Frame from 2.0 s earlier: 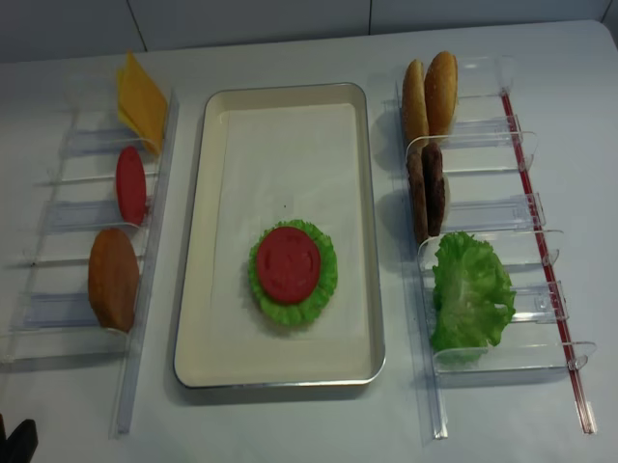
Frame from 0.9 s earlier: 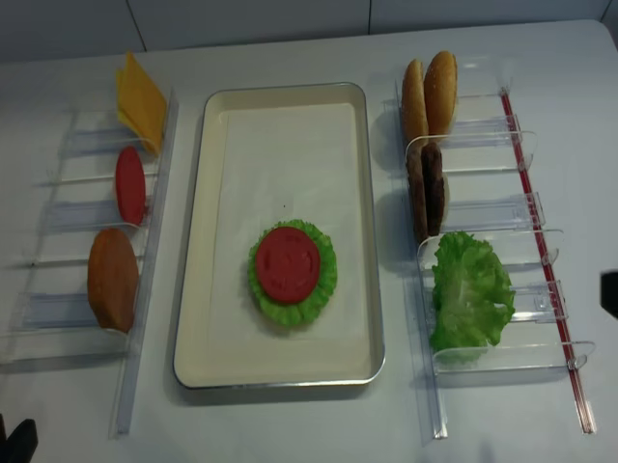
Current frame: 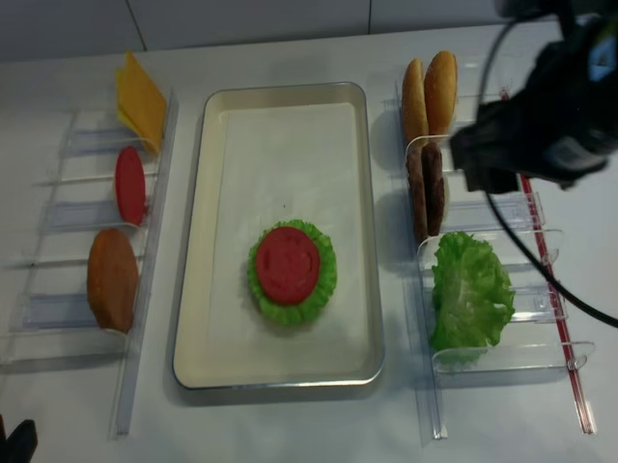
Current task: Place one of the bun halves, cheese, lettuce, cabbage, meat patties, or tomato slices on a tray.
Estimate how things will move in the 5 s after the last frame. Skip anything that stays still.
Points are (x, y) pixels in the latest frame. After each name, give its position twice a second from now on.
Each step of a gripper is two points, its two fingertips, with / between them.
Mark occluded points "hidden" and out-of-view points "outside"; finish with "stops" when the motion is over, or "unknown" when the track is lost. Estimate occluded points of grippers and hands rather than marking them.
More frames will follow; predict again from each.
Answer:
brown meat patty: (417, 194) (417, 194) (417, 194) (417, 194) (417, 194) (417, 194) (417, 194) (419, 194) (407, 199) (379, 206) (349, 216)
right black gripper: (497, 190)/(566, 184) (416, 171)/(480, 164) (386, 181)/(449, 173) (381, 189)/(442, 180) (385, 197)/(433, 190) (397, 195)/(427, 190) (404, 194)/(425, 191) (410, 198)/(425, 195) (400, 202)/(412, 200) (372, 204)/(384, 204) (344, 210)/(355, 211)

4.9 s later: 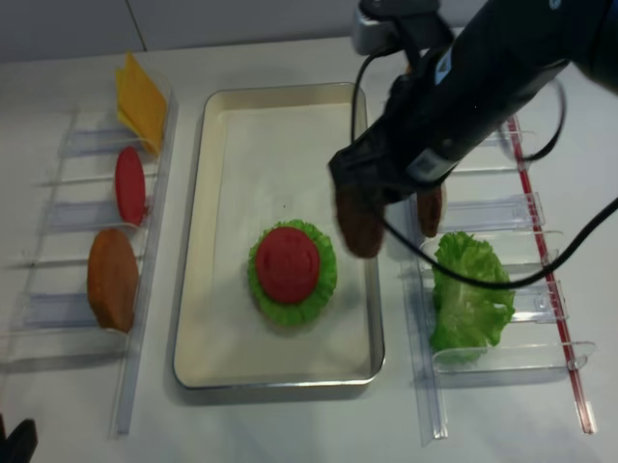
brown meat patty: (358, 212) (321, 228) (283, 243) (272, 241) (279, 242) (285, 248) (288, 252) (291, 256) stops
right black gripper: (351, 206)/(363, 206) (319, 221)/(329, 224) (287, 236)/(296, 241) (277, 233)/(286, 239) (283, 235)/(291, 242) (289, 241)/(297, 248) (290, 245)/(298, 252) (297, 247)/(306, 256) (299, 250)/(312, 261) (305, 254)/(333, 259) (390, 225)/(418, 224)

